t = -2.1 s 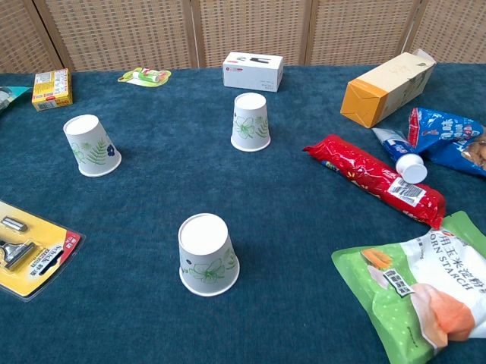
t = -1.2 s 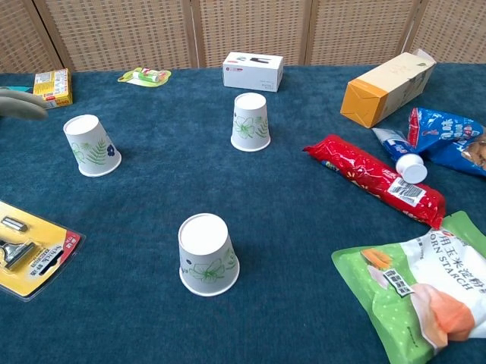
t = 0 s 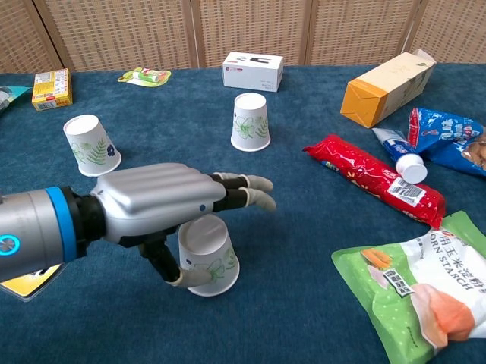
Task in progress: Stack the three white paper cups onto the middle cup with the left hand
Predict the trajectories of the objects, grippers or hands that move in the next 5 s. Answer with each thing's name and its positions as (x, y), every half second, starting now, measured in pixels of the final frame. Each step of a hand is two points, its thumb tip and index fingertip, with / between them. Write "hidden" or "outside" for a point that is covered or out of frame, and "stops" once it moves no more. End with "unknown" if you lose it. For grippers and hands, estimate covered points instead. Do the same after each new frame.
white paper cup with flower print: (208, 255) (196, 255) (183, 220) (180, 156) (197, 97) (231, 79) (250, 77) (250, 77) (244, 80) (248, 84) (250, 115)
five-fingered robot hand: (210, 278)/(275, 208) (211, 278)/(253, 234) (203, 238)/(234, 202) (201, 168)/(228, 131) (217, 102)/(237, 71) (252, 81)/(266, 55) (270, 77)/(280, 54) (269, 77)/(279, 55) (263, 81)/(272, 59) (266, 85)/(275, 63) (258, 102)/(279, 51)

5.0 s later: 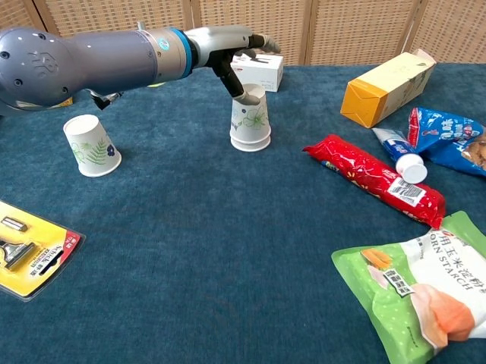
white paper cup with fern print: (92, 146) (92, 146) (92, 146) (92, 146) (92, 146) (92, 146) (91, 147) (89, 148) (99, 130) (145, 85) (207, 58)
five-fingered robot hand: (258, 102)/(279, 51) (206, 101)/(235, 45) (98, 102)/(132, 41) (46, 134)/(82, 73) (72, 154)/(103, 102) (94, 155)/(120, 116) (91, 153)/(112, 128) (91, 151)/(106, 132) (99, 131)/(114, 112) (144, 83)/(159, 65) (207, 55)/(219, 35)

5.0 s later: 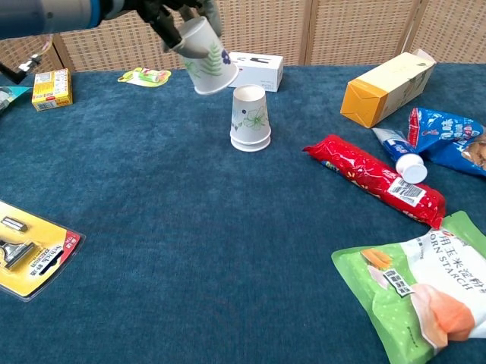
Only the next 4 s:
white paper cup with fern print: (207, 58) (229, 60) (240, 69) (244, 73) (248, 101) (242, 118) (248, 118) stops
five-fingered robot hand: (207, 55)/(219, 35) (230, 56)/(240, 38) (241, 64)/(250, 47) (245, 67)/(255, 51) (248, 89)/(260, 71) (234, 110)/(248, 90) (210, 74)/(229, 38) (104, 64)/(128, 14) outside

